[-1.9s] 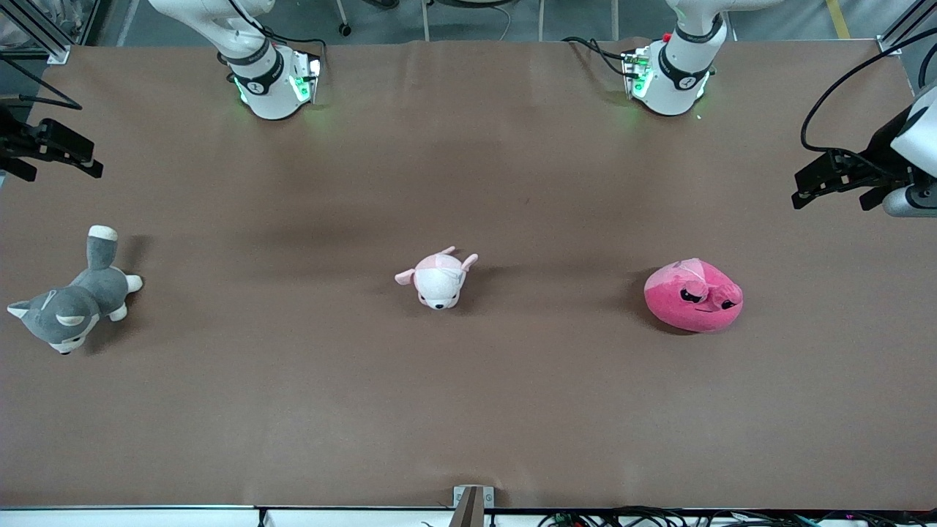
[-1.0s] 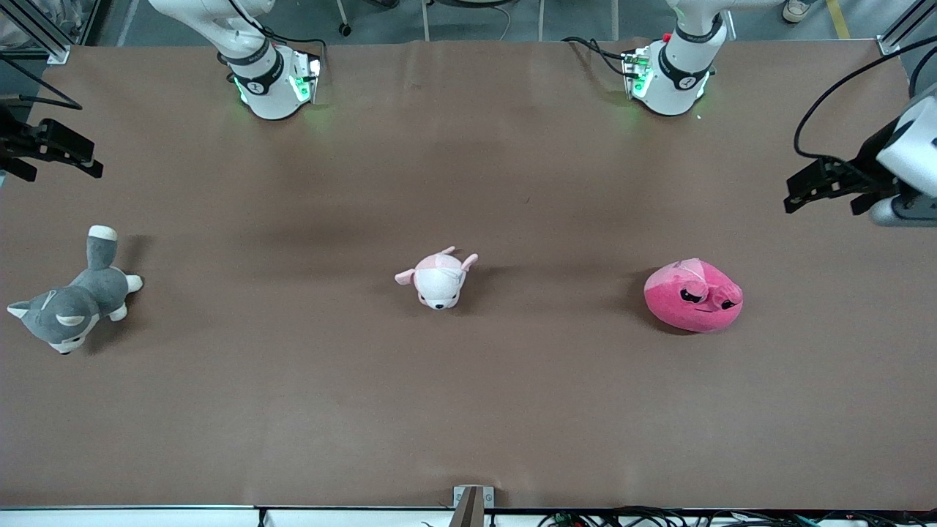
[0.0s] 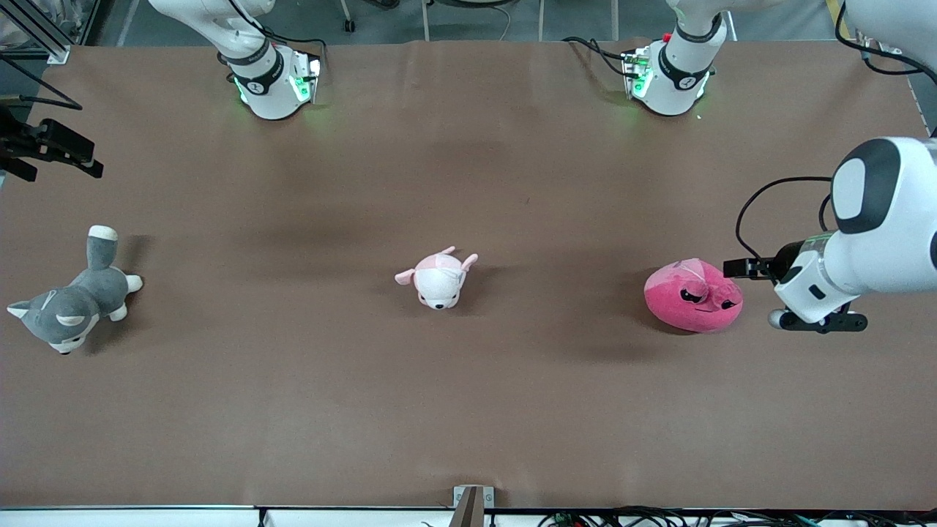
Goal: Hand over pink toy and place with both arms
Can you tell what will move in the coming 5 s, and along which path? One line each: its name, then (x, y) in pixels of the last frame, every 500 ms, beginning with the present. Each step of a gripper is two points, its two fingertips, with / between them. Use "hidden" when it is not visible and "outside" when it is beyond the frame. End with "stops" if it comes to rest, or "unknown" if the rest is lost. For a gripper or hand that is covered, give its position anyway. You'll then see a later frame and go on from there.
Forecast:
round bright pink plush toy: (694, 296) (694, 296) (694, 296) (694, 296) (694, 296) (683, 310) (578, 241) (442, 171) (424, 175) (406, 178) (402, 177)
robot's left gripper: (727, 272)/(775, 273) (724, 285)/(768, 284) (718, 292)/(759, 290) (716, 296)/(745, 294) (723, 295)/(729, 295) (700, 292)/(705, 292) (596, 215)/(601, 214) (460, 143)/(466, 142) (416, 144)/(422, 143) (395, 142)/(400, 141) (395, 144)/(401, 143)
robot's right gripper: (38, 176)/(99, 172) (38, 176)/(99, 172) (38, 176)/(99, 172) (37, 176)/(99, 172) (28, 177)/(90, 174) (9, 217)/(69, 217) (41, 245)/(99, 249) (152, 204)/(188, 237) (242, 150)/(269, 192) (324, 130)/(349, 171) (344, 126)/(369, 164)

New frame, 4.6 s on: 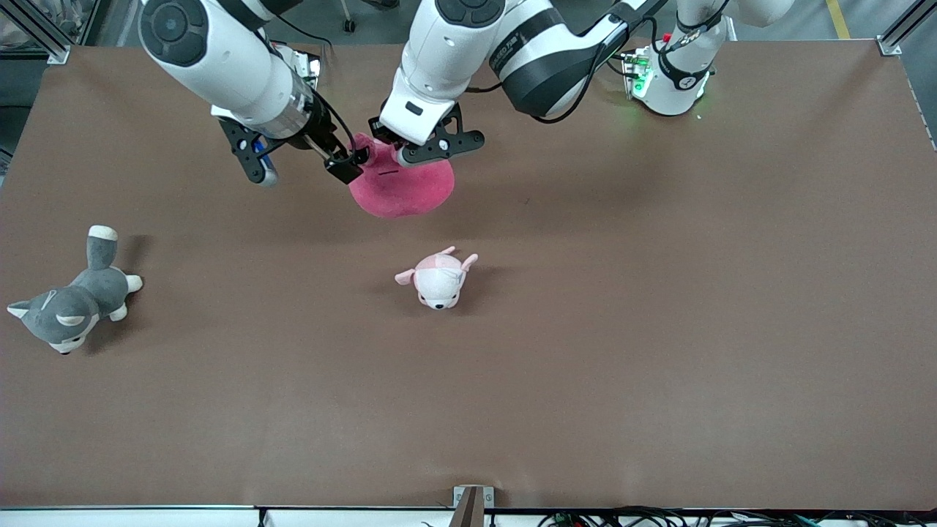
round bright pink plush toy: (401, 179) (402, 176) (402, 174) (390, 178) (378, 181) (303, 229) (276, 270) (268, 279) stops
robot's left gripper: (395, 143)/(401, 142) (395, 144)/(401, 143) (395, 144)/(401, 143) (395, 145)/(401, 144) (381, 144)/(416, 137) (406, 126)/(458, 118) (539, 137)/(596, 132) (639, 125)/(701, 129) (762, 163)/(824, 171) (816, 194)/(877, 200) (832, 203)/(895, 208)
robot's right gripper: (334, 128)/(359, 169) (349, 126)/(373, 161) (358, 140)/(368, 155) (362, 146)/(365, 152) (358, 150)/(361, 156) (277, 207)/(281, 213) (242, 257)/(245, 260) (230, 268)/(243, 278) (146, 294)/(189, 301) (98, 283)/(149, 287) (75, 276)/(130, 279)

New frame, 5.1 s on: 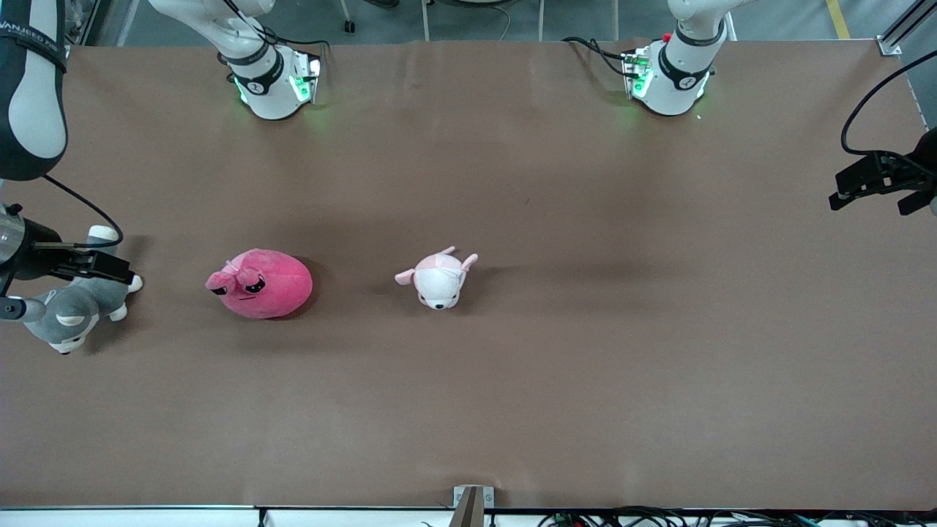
robot's right gripper: (76, 276)/(130, 279) (79, 257)/(133, 260) (61, 216)/(118, 219) (50, 187)/(109, 189) (39, 174)/(99, 176) stops

